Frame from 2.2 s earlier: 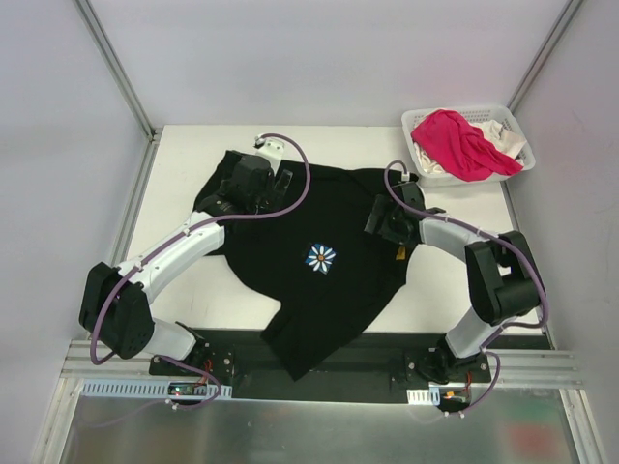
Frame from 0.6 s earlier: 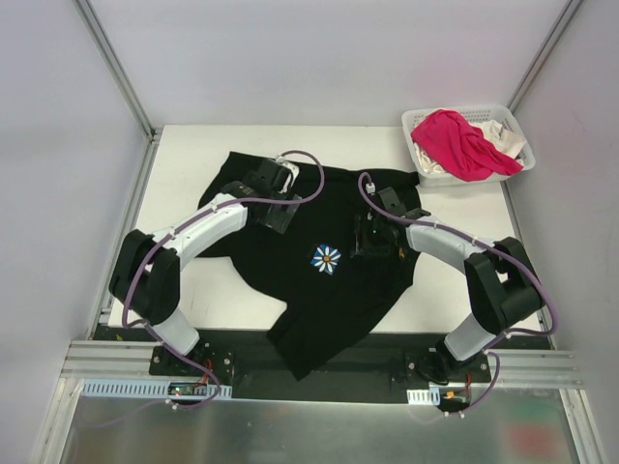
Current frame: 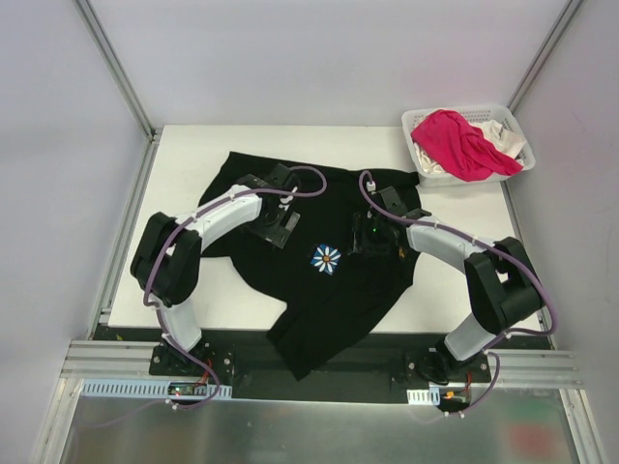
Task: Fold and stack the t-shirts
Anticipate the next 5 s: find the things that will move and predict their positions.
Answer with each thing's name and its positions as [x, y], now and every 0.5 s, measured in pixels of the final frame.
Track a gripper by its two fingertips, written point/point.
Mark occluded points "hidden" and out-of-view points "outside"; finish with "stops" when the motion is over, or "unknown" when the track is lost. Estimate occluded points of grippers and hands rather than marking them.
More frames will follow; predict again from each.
robot's left gripper: [246, 231]/[273, 247] [251, 235]/[279, 247] [248, 234]/[277, 238] [234, 222]/[265, 219] [240, 205]/[271, 204] [245, 163]/[277, 173] [249, 163]/[279, 177] [250, 173]/[279, 184] [237, 202]/[266, 202] [231, 232]/[261, 228] [229, 236]/[259, 231]
robot's right gripper: [349, 252]/[362, 254] [353, 246]/[367, 248] [364, 239]/[378, 243] [362, 234]/[378, 238] [356, 195]/[372, 199] [366, 186]/[384, 186] [354, 233]/[373, 232] [344, 221]/[361, 223] [349, 211]/[367, 216] [357, 218]/[376, 223] [368, 226]/[388, 233]

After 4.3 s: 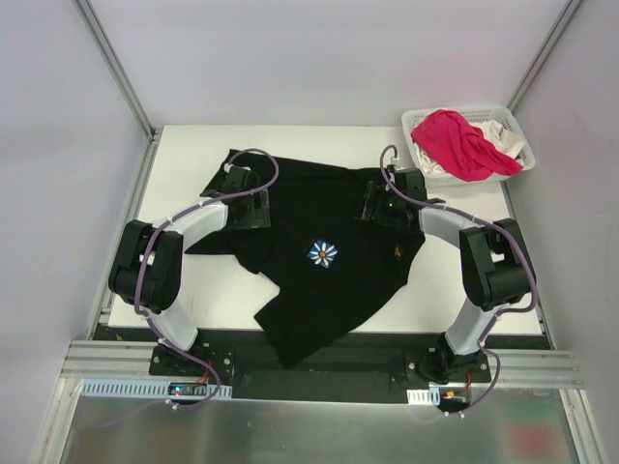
robot's left gripper: [232, 227]/[262, 224] [230, 235]/[260, 232] [229, 239]/[258, 230] [230, 234]/[258, 224] [228, 243]/[254, 228] [233, 241]/[256, 223] [245, 237]/[272, 224] [253, 210]/[283, 204] [259, 206]/[290, 207] [268, 192]/[297, 198] [261, 183]/[290, 188]
robot's right gripper: [355, 215]/[374, 220] [364, 229]/[384, 235] [377, 218]/[397, 228] [367, 211]/[386, 222] [370, 207]/[388, 219] [383, 201]/[401, 214] [385, 197]/[404, 209] [400, 194]/[409, 201] [407, 181]/[407, 181] [380, 195]/[386, 200] [367, 182]/[373, 188]

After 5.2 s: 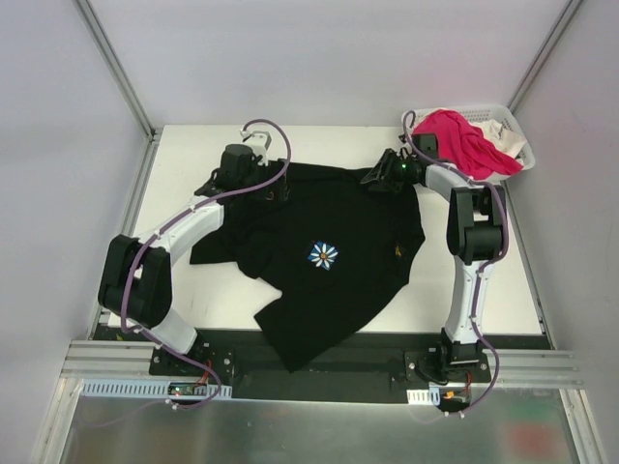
robot's left gripper: [260, 182]/[289, 187] [261, 187]/[289, 192] [271, 203]/[299, 213] [276, 235]/[303, 247] [273, 243]/[299, 258] [273, 239]/[300, 254] [272, 238]/[299, 254] [274, 238]/[299, 257] [283, 229]/[305, 251] [260, 218]/[291, 232] [254, 208]/[287, 217]
robot's right gripper: [362, 182]/[369, 187] [353, 222]/[362, 226] [359, 258]/[368, 261] [364, 267]/[375, 271] [361, 266]/[372, 273] [370, 264]/[381, 272] [379, 259]/[391, 268] [388, 256]/[399, 264] [388, 250]/[398, 258] [371, 270]/[385, 271] [373, 285]/[388, 286]

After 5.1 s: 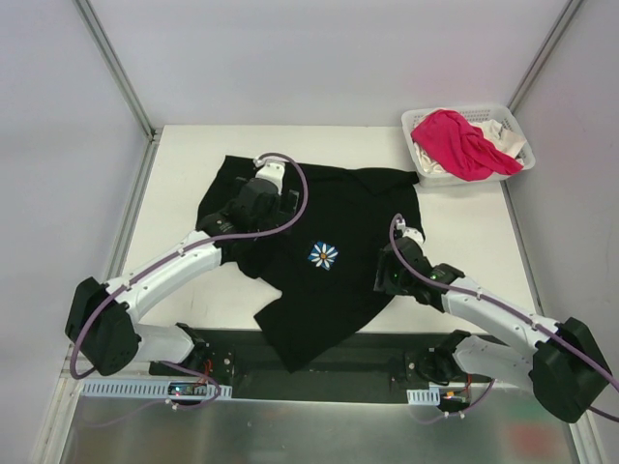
black t-shirt with daisy print: [312, 245] [312, 245] [312, 245] [312, 245] [312, 245] [312, 245] [311, 245] [309, 246] [303, 246] [288, 241] [276, 236]
robot's left gripper: [252, 205]/[286, 214] [252, 197]/[286, 207] [252, 196]/[282, 203] [256, 184]/[282, 183] [258, 195]/[281, 189] [258, 193]/[266, 192] [237, 199]/[253, 198] [240, 202]/[240, 202] [230, 203]/[230, 203] [213, 186]/[213, 186] [203, 186]/[203, 186]
robot's right gripper: [373, 282]/[388, 284] [372, 269]/[386, 272] [356, 223]/[369, 226] [350, 210]/[363, 212] [350, 206]/[364, 208] [361, 193]/[375, 196] [372, 176]/[387, 179] [382, 168]/[396, 172] [383, 173]/[397, 177] [376, 196]/[389, 200] [357, 215]/[371, 217]

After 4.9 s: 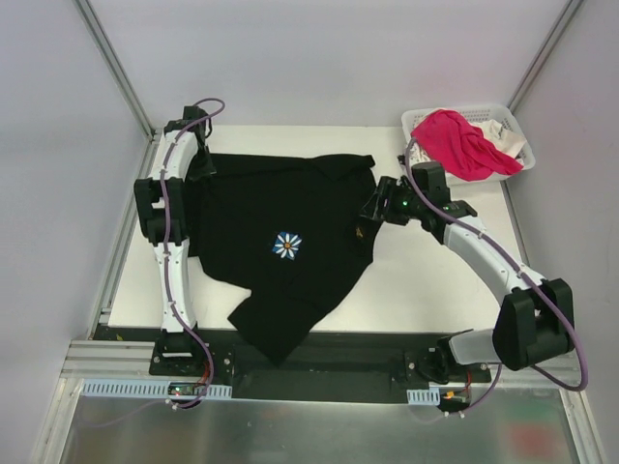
robot's left gripper: [204, 186]/[204, 186] [189, 189]/[204, 186] [213, 188]/[243, 188] [217, 210]/[249, 211] [192, 205]/[225, 200] [188, 209]/[220, 204] [188, 209]/[221, 203] [181, 208]/[213, 201] stops
robot's right gripper: [360, 212]/[374, 215] [340, 240]/[354, 240] [323, 271]/[338, 266] [325, 312]/[340, 303] [278, 328]/[292, 314] [285, 346]/[298, 330] [273, 360]/[285, 343] [275, 366]/[287, 348] [267, 371]/[278, 352] [266, 370]/[277, 352] [264, 356]/[275, 339]

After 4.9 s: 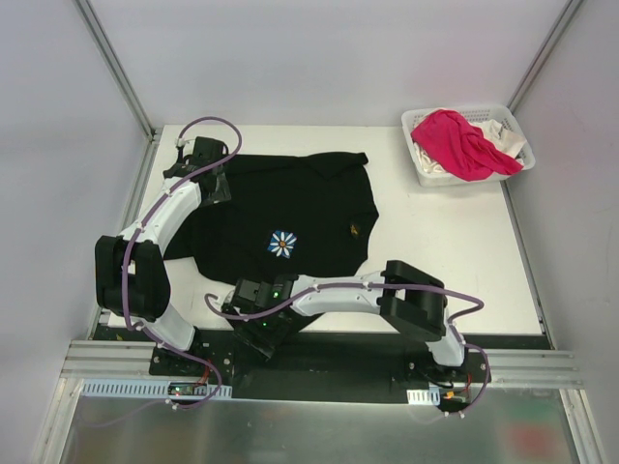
black t-shirt with daisy print: [272, 234] [273, 233] [273, 232] [274, 229] [275, 226] [275, 222] [275, 217] [274, 215] stops
robot's left gripper: [181, 206]/[213, 199] [181, 206]/[213, 200] [181, 205]/[213, 200] [181, 205]/[213, 200] [181, 205]/[213, 200] [181, 218]/[211, 211] [188, 231]/[215, 214] [179, 230]/[200, 206] [170, 247]/[189, 223] [151, 246]/[172, 222] [147, 258]/[163, 230]
robot's right gripper: [264, 359]/[275, 342] [265, 349]/[276, 334] [274, 338]/[274, 338] [285, 312]/[285, 312] [298, 280]/[298, 280] [319, 247]/[319, 247] [337, 235]/[337, 235] [351, 230]/[351, 230] [357, 225]/[357, 225] [358, 227]/[358, 227] [363, 217]/[363, 217]

